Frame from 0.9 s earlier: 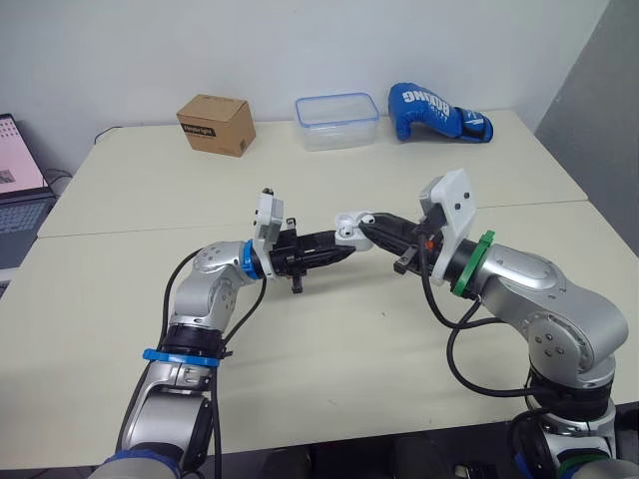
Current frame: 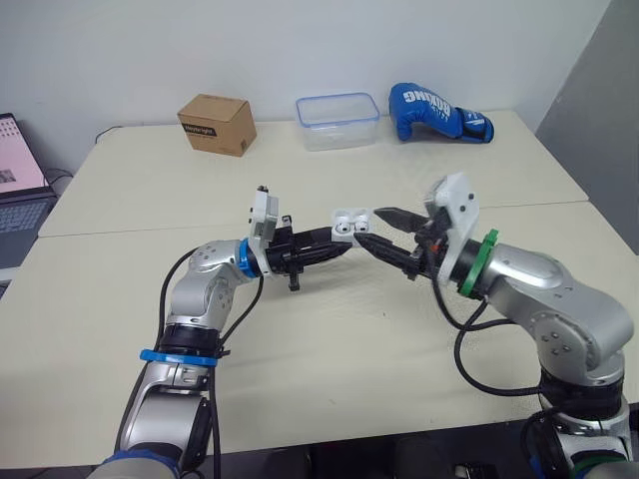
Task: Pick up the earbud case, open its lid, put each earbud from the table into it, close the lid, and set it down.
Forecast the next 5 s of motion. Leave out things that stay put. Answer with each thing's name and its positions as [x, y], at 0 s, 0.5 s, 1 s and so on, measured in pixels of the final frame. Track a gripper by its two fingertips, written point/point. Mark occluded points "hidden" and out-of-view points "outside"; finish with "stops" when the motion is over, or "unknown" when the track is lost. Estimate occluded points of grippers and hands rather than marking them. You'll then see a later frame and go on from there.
white earbud case: [352, 229] [353, 233] [350, 238] [347, 243] [349, 245] [350, 252] [350, 258] [350, 263] [346, 263] [338, 264] [347, 264]
white earbud: [360, 228] [363, 233] [359, 241] [357, 242] hidden hidden hidden hidden hidden hidden hidden
white earbud: [343, 229] [344, 234] [341, 241] [338, 243] hidden hidden hidden hidden hidden hidden hidden
left gripper: [352, 244]/[346, 231] [353, 249]/[347, 235] [350, 257]/[344, 242] [348, 259]/[341, 244] [350, 257]/[344, 242] [352, 261]/[346, 251] [353, 265]/[347, 261] [354, 267]/[349, 268] [354, 267]/[349, 267] [316, 270]/[312, 271] [280, 304]/[260, 296]
right gripper: [353, 235]/[373, 212] [386, 192]/[389, 189] [350, 221]/[353, 217] [339, 219]/[342, 215] [346, 228]/[349, 224] [368, 237]/[371, 233] [389, 247]/[392, 243] [407, 256]/[410, 252] [410, 264]/[413, 260] [412, 264]/[415, 260] [404, 305]/[407, 301]

